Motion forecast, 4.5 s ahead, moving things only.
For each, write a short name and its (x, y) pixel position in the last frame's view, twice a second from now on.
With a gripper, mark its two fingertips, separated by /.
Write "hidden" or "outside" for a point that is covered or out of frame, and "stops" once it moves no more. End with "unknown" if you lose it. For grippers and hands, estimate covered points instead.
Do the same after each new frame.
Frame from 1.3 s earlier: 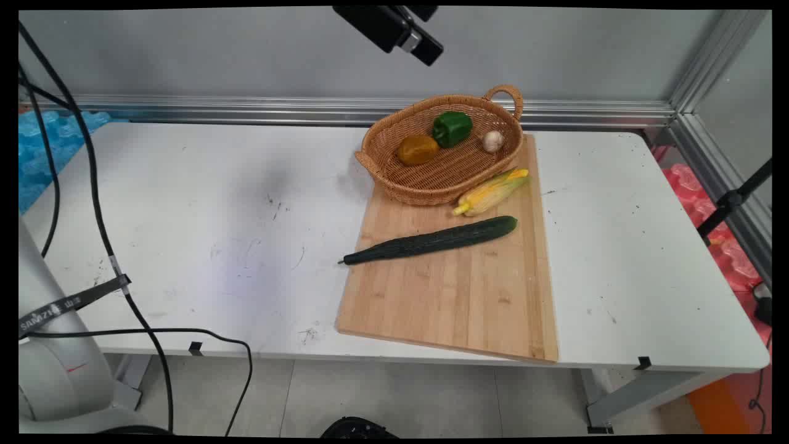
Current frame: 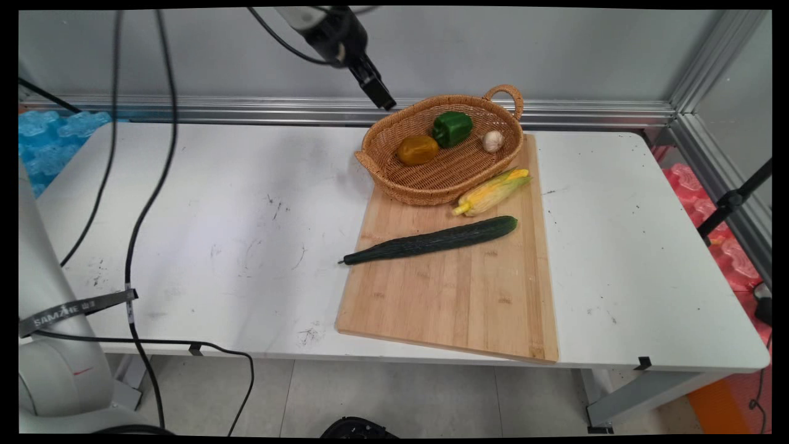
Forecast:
yellow-brown potato: (417, 150) (417, 150) (417, 150) (420, 148) (422, 146) (435, 151) (449, 158) (463, 179) (476, 218) (490, 256)
robot gripper: (391, 107)/(385, 102) (409, 132)/(404, 123) (425, 152)/(417, 138) (428, 153)/(418, 138) (430, 155)/(420, 137) (440, 163)/(433, 140) (451, 172)/(448, 144) (463, 195)/(463, 163) (474, 234)/(478, 202) (485, 273)/(493, 240)

